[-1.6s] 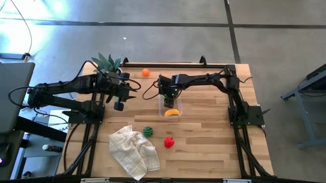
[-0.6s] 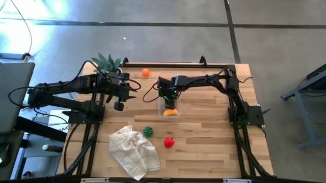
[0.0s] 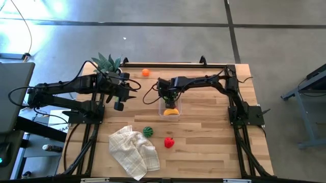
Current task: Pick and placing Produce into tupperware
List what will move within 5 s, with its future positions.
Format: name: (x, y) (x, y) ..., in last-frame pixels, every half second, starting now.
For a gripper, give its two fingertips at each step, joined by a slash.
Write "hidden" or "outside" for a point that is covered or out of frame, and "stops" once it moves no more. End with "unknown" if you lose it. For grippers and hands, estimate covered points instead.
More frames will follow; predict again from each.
robot's right gripper: (167, 101)/(167, 95) (166, 102)/(166, 96) (165, 103)/(166, 96) (165, 103)/(166, 96) (163, 104)/(163, 96) (164, 103)/(164, 95) (168, 100)/(169, 91) (184, 93)/(184, 87) (201, 93)/(200, 89) (208, 109)/(207, 106) (211, 116)/(209, 112)

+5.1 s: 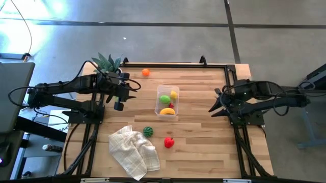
robot's right gripper: (211, 116)/(209, 112) (206, 111)/(205, 107) (204, 112)/(204, 108) (201, 129)/(198, 125) (191, 134)/(188, 130) (179, 140)/(175, 137) (170, 146)/(165, 143) (170, 143)/(162, 138) (171, 145)/(164, 140) stops

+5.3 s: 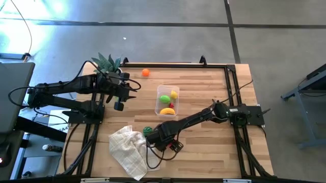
red toy apple: (169, 142) (169, 142) (169, 142) (169, 142) (169, 142) (169, 141) (170, 137) (170, 120) (168, 95) (165, 83) (166, 90)
robot's right gripper: (172, 145)/(165, 139) (174, 145)/(167, 138) (174, 145)/(167, 138) (173, 144)/(166, 137) (172, 143)/(166, 137) (172, 143)/(166, 137) (171, 142)/(166, 134) (169, 124)/(165, 114) (169, 95)/(169, 85) (165, 90)/(166, 83) (166, 98)/(167, 91)

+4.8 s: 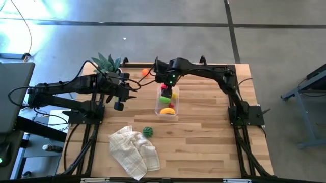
red toy apple: (165, 87) (168, 95) (169, 96) (170, 97) stops
robot's right gripper: (165, 94)/(166, 87) (167, 100)/(169, 93) (169, 103)/(170, 96) (169, 102)/(171, 95) (171, 103)/(173, 96) stops

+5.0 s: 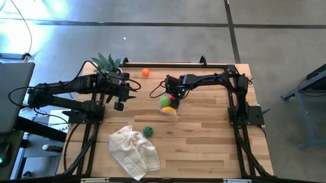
robot's right gripper: (172, 104)/(174, 97) (172, 103)/(175, 96) (171, 104)/(174, 97) (170, 103)/(173, 96) (170, 104)/(173, 97) (170, 106)/(173, 97) (169, 105)/(173, 95) (178, 103)/(182, 93) (193, 97)/(200, 86) (206, 101)/(209, 91) (210, 97)/(212, 90)

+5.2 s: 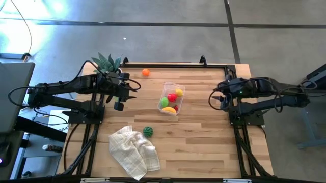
robot's left gripper: (137, 92)/(136, 97) (137, 92)/(136, 97) (138, 92)/(137, 96) (140, 90)/(139, 94) (140, 63)/(141, 68) (145, 58)/(146, 62) (147, 62)/(149, 69) (145, 66)/(148, 73) (144, 65)/(147, 72) (144, 66)/(147, 73) (144, 70)/(147, 76)

